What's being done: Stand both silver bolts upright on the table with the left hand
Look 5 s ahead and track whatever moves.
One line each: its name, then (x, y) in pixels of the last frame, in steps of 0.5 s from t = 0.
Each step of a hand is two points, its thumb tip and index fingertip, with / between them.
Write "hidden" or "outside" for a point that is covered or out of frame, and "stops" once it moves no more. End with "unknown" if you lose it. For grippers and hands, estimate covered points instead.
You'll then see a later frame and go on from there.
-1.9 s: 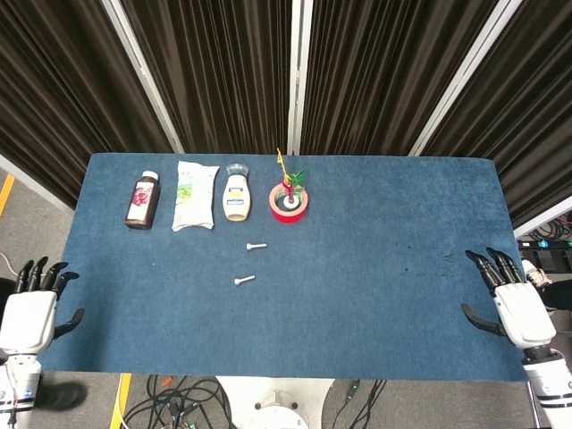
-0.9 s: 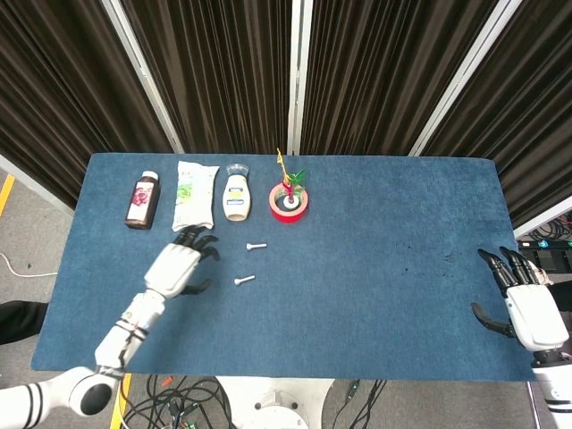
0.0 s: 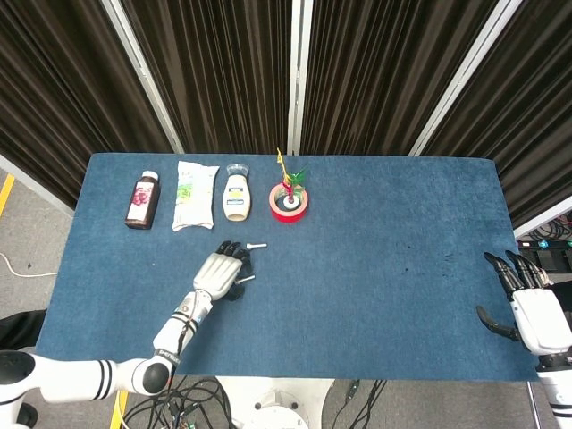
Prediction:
left robot hand: (242, 288)/(249, 273) (249, 291)/(255, 280) (252, 290)/(256, 280) (253, 288)/(256, 280) (252, 284)/(254, 277) (244, 277)/(246, 267) (236, 276)/(239, 266) (236, 273)/(240, 262) (246, 259)/(250, 244) (256, 248)/(261, 235) (260, 251)/(265, 242)

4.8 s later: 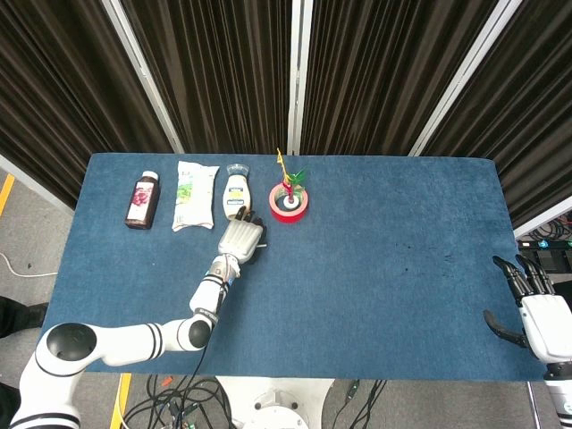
left robot hand: (259, 250)/(264, 240) (262, 253)/(266, 245) (263, 254)/(267, 247) (264, 255)/(267, 247) (264, 252)/(267, 244) (265, 251)/(267, 242) (262, 248)/(263, 239) (257, 245)/(258, 236) (256, 243)/(257, 234) (218, 230)/(220, 207) (126, 254)/(120, 221)

